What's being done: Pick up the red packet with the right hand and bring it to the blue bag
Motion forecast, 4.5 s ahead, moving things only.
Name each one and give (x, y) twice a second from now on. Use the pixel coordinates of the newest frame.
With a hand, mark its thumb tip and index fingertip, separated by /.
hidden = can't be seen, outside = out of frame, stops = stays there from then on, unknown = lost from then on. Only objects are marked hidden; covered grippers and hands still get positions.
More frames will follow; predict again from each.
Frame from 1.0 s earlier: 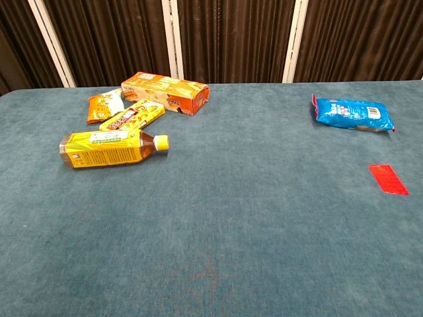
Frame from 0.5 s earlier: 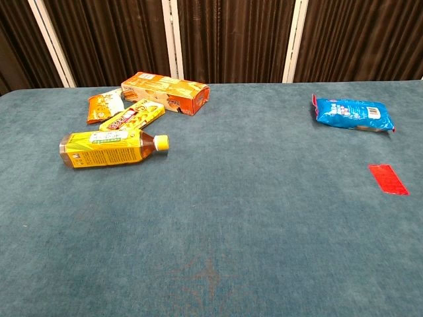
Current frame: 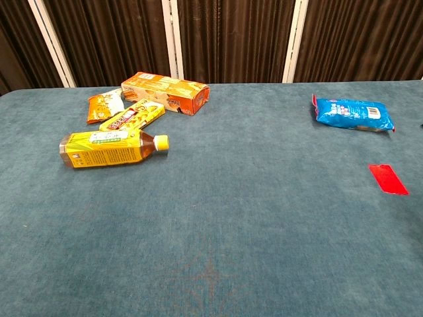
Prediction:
flat red packet: (389, 180) (389, 180) (389, 180) (389, 180) (389, 180) (388, 179) (387, 176) (387, 167) (382, 154) (372, 124)
right robot hand: outside (422, 204)/(416, 181) (413, 201)/(400, 179) (401, 198)/(389, 180) (397, 195)/(388, 182) (395, 193)/(391, 188) (395, 184)/(392, 180) (396, 163)/(395, 159) (386, 142)/(387, 139) (380, 111)/(380, 107)

